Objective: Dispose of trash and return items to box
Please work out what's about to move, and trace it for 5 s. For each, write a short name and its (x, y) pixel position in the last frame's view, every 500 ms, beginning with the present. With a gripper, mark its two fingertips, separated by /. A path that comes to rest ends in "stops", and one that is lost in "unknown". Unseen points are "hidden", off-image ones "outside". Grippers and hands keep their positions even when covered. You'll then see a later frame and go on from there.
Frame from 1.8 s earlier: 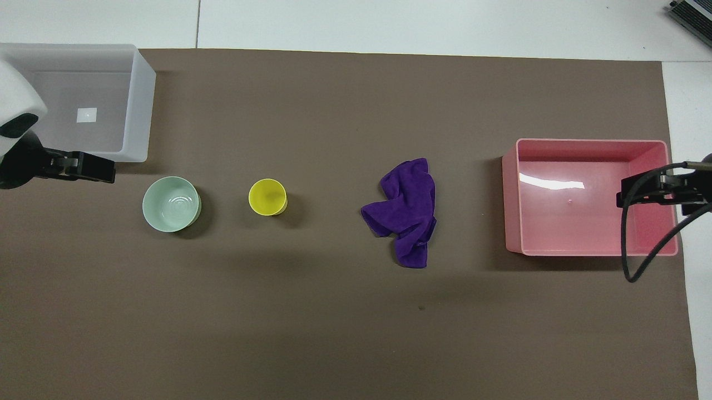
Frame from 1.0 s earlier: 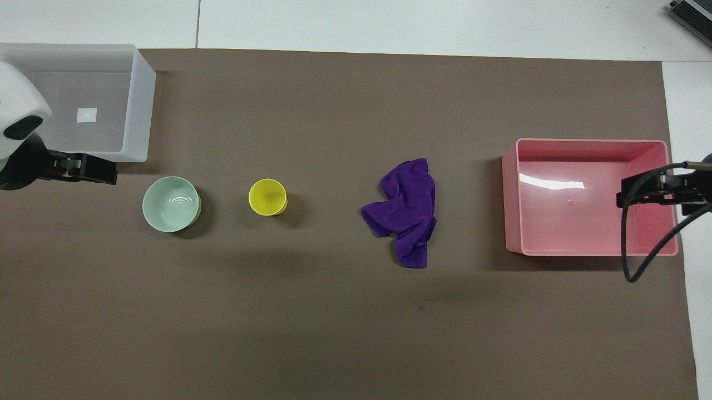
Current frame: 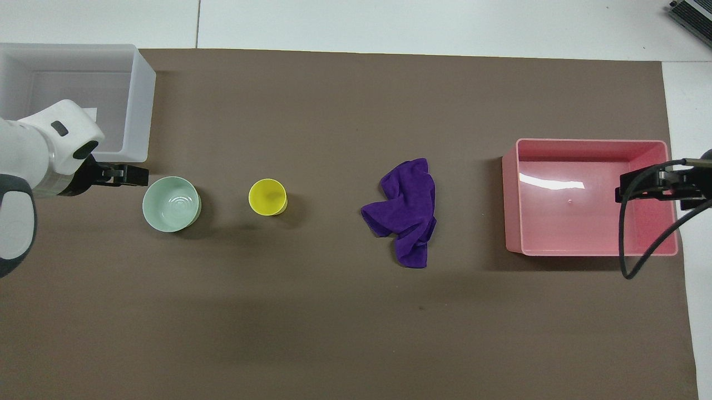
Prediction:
pale green bowl: (171, 204) (171, 204) (171, 204) (173, 200) (152, 178) (114, 133) (88, 96) (79, 89) (77, 98) (79, 103) (80, 103)
purple cloth: (405, 211) (405, 211) (405, 211) (405, 211) (405, 211) (405, 211) (405, 211) (406, 210) (416, 208) (452, 197) (510, 183)
robot's left gripper: (142, 179)/(92, 177) (154, 185)/(111, 184) (169, 197)/(130, 197) (165, 200)/(153, 201) (135, 182)/(133, 182) (95, 133)/(93, 133) (62, 90)/(59, 90) (61, 91)/(59, 92) (58, 104)/(56, 105) (66, 100)/(44, 106) (72, 84)/(27, 88)
robot's right gripper: (681, 203)/(620, 196) (681, 203)/(620, 196) (681, 203)/(620, 195) (629, 176)/(573, 168) (506, 166)/(461, 161) (443, 177)/(403, 176) (435, 193)/(397, 192) (426, 196)/(397, 196) (420, 196)/(418, 196) (460, 185)/(457, 185) (526, 172)/(522, 172)

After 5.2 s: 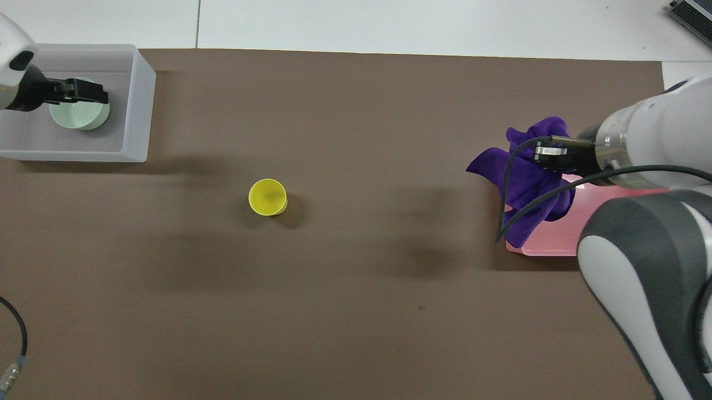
yellow cup: (268, 198) (268, 198) (268, 198) (267, 197) (262, 193) (226, 160) (127, 112) (75, 99) (41, 105) (56, 100) (66, 101)
purple cloth: (530, 179) (601, 180) (616, 196) (583, 203) (567, 206) stops
robot's left gripper: (100, 95)/(54, 96) (182, 130)/(137, 131) (246, 174)/(204, 173) (265, 195)/(228, 192) (250, 193)/(246, 193) (208, 158)/(207, 158) (102, 112)/(101, 112) (48, 101)/(47, 101) (18, 110)/(17, 110) (41, 105)/(40, 106) (49, 107)/(48, 108)
robot's right gripper: (546, 166)/(543, 166) (639, 167)/(636, 166) (634, 185)/(631, 184) (598, 198)/(596, 198) (595, 197)/(571, 194) (634, 184)/(589, 179) (623, 188)/(574, 179) (665, 188)/(606, 177) (694, 194)/(631, 185) (694, 194)/(631, 188) (696, 195)/(634, 191)

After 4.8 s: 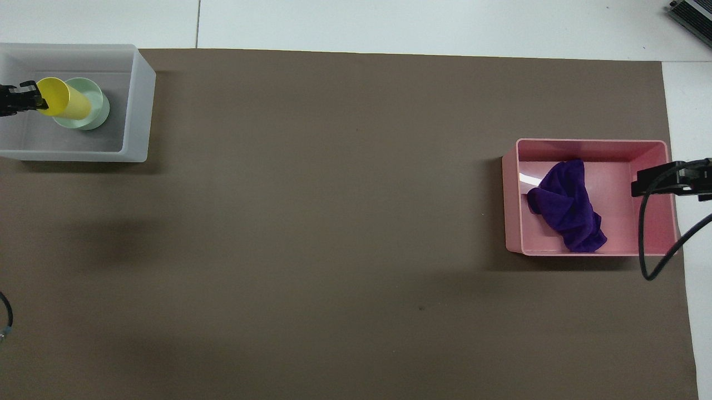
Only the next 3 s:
yellow cup: (63, 98) (70, 106) stops
robot's left gripper: (41, 102)/(40, 103) (52, 114)/(51, 114) (52, 102)/(30, 110) (62, 94)/(13, 100) (118, 130)/(62, 123) (104, 156)/(44, 147) (90, 160)/(28, 152)

